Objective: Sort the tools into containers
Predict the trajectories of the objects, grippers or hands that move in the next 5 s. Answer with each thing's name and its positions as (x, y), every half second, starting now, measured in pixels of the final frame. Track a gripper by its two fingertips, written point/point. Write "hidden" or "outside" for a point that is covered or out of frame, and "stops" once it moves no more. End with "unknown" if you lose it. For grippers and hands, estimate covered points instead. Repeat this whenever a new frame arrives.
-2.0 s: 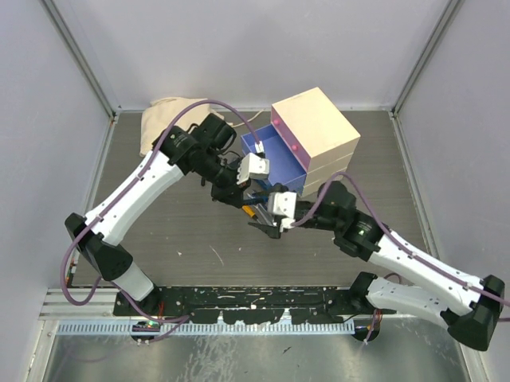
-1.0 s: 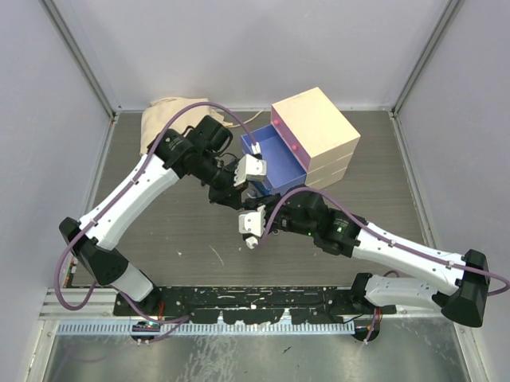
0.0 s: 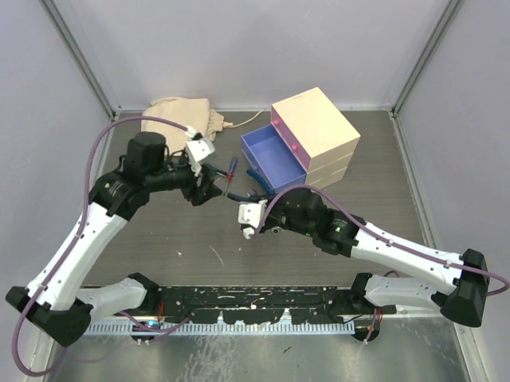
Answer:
blue-handled pliers: (251, 189) hidden hidden hidden hidden hidden (277, 164) stops
robot's left gripper: (214, 173)/(223, 192) (174, 179)/(195, 185) (162, 195)/(186, 198) (163, 199)/(187, 201) (163, 199)/(188, 202) (163, 199)/(188, 202) (165, 200)/(190, 202) (172, 190)/(195, 188) (190, 181)/(205, 180) (198, 179)/(207, 179) (202, 180)/(207, 180)
robot's right gripper: (249, 202)/(250, 196) (253, 171)/(256, 165) (254, 155)/(258, 151) (261, 153)/(265, 149) (267, 155)/(270, 151) (265, 155)/(272, 148) (268, 140)/(277, 133) (280, 171)/(294, 163) (289, 197)/(302, 190) (289, 202)/(301, 195) (288, 203)/(300, 197)

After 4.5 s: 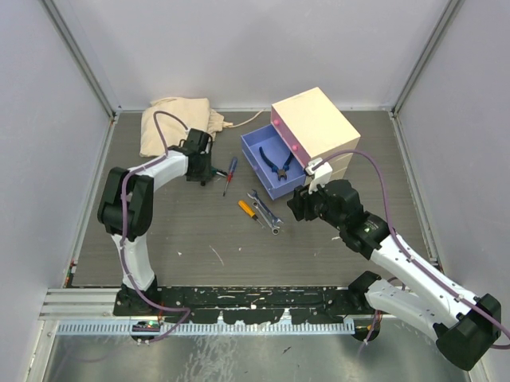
black-handled pliers: (212, 174) (212, 174) (206, 176) (202, 180) (204, 178) (210, 175) (227, 188) (228, 194) (232, 190) (232, 189) (238, 185)
stubby green screwdriver: (212, 169) (214, 170) (208, 173) (225, 207) (244, 235) (252, 244) stops
robot's left gripper: (198, 180)/(207, 179) (202, 180)/(206, 180) (195, 184)/(198, 184) (188, 186)/(191, 186) (188, 183)/(191, 183) (196, 182)/(199, 183) (215, 200)/(218, 201) (217, 200)/(220, 202) (224, 195)/(226, 197) (226, 194)/(228, 195) (222, 192)/(231, 196)
robot's right gripper: (288, 202)/(301, 195) (288, 203)/(300, 197) (288, 203)/(300, 198) (285, 203)/(298, 197) (285, 202)/(299, 196) (279, 202)/(296, 195) (250, 199)/(263, 190) (241, 194)/(252, 190) (238, 186)/(245, 187) (237, 188)/(240, 189) (237, 189)/(239, 189)

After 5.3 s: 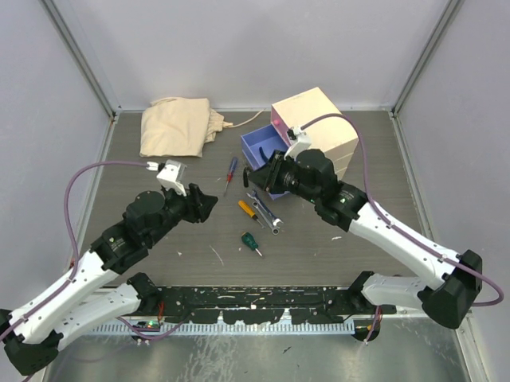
blue-handled pliers: (277, 164) hidden (277, 164) (277, 164) (277, 164) (277, 164) (277, 164) (277, 164) (277, 164) (279, 163) (292, 158)
black-handled pliers: (250, 174) hidden hidden hidden hidden hidden (276, 156) (276, 156) (276, 156) (278, 154) (288, 150)
wide purple-blue drawer: (275, 161) (275, 161) (275, 161) (275, 161) (275, 161) (275, 161) (275, 161) (275, 161) (275, 161) (278, 159) (293, 154)
robot's left gripper: (203, 193)/(217, 197) (178, 193)/(194, 194) (169, 199)/(190, 201) (168, 203)/(190, 205) (168, 204)/(191, 206) (171, 204)/(195, 206) (188, 196)/(213, 196) (212, 177)/(235, 178) (234, 171)/(253, 172) (242, 166)/(260, 168) (262, 159)/(281, 162)
robot's right gripper: (250, 175)/(254, 175) (263, 162)/(267, 161) (267, 152)/(271, 150) (269, 154)/(273, 152) (267, 152)/(277, 147) (279, 123)/(295, 119) (334, 107)/(353, 111) (336, 108)/(351, 113) (328, 109)/(343, 114) (327, 109)/(339, 113) (327, 110)/(339, 114)

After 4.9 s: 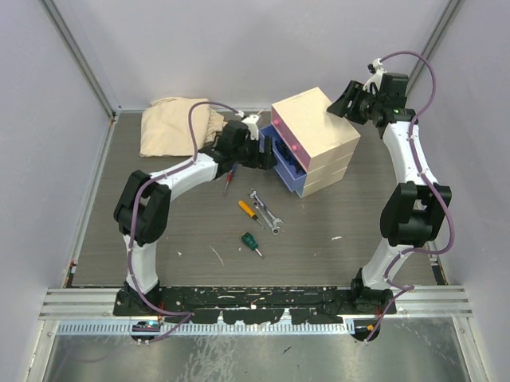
cream drawer cabinet: (315, 142) (315, 142) (315, 142) (315, 142) (314, 142) (309, 145) (298, 154) stops
wide purple-blue drawer: (292, 154) (299, 152) (304, 150) (304, 150) (303, 151) (298, 154) (290, 163) stops
small light-blue drawer: hidden hidden hidden (283, 149) (282, 149) (277, 153) (268, 165) (265, 168) stops
robot's left gripper: (259, 159)/(278, 163) (274, 154)/(294, 157) (262, 168)/(282, 174) (231, 183)/(252, 190) (198, 202)/(222, 208) (195, 203)/(220, 209) (212, 196)/(234, 201) (226, 186)/(245, 191) (241, 184)/(256, 189) (246, 179)/(260, 182) (248, 175)/(258, 177)
robot's right gripper: (327, 110)/(339, 114) (326, 112)/(338, 116) (333, 112)/(347, 117) (326, 95)/(344, 99) (308, 97)/(323, 101) (303, 100)/(317, 102) (287, 113)/(300, 114) (305, 94)/(323, 95) (294, 125)/(311, 122) (287, 135)/(304, 131) (287, 140)/(303, 136)

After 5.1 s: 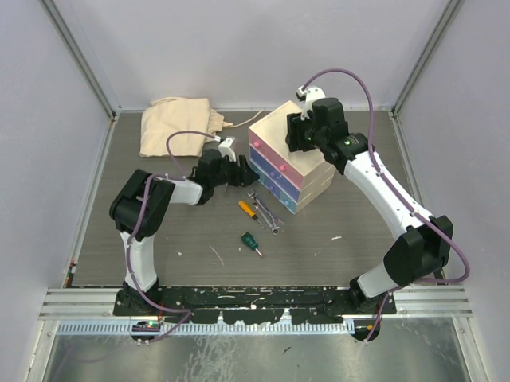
small light-blue drawer: (265, 168) (265, 168) (265, 168) (259, 172) (253, 177) (249, 179) stops
orange screwdriver: (250, 213) (250, 213) (250, 213) (250, 213) (250, 213) (243, 218) stops
robot's left gripper: (250, 175)/(259, 176) (257, 175)/(263, 176) (256, 174)/(259, 174) (251, 179)/(254, 179) (242, 184)/(245, 185) (234, 195)/(238, 196) (223, 195)/(231, 197) (222, 186)/(236, 187) (228, 173)/(247, 171) (222, 184)/(242, 182) (223, 183)/(243, 181)

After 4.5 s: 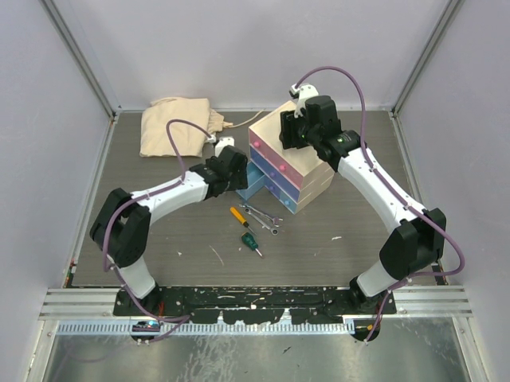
robot's left gripper: (222, 183)/(242, 182) (223, 183)/(242, 182) (224, 184)/(238, 183) (219, 185)/(232, 183) (211, 187)/(230, 186) (209, 192)/(222, 191) (215, 192)/(223, 191) (221, 187)/(227, 187) (222, 189)/(227, 188) (224, 189)/(226, 188) (215, 191)/(216, 191)

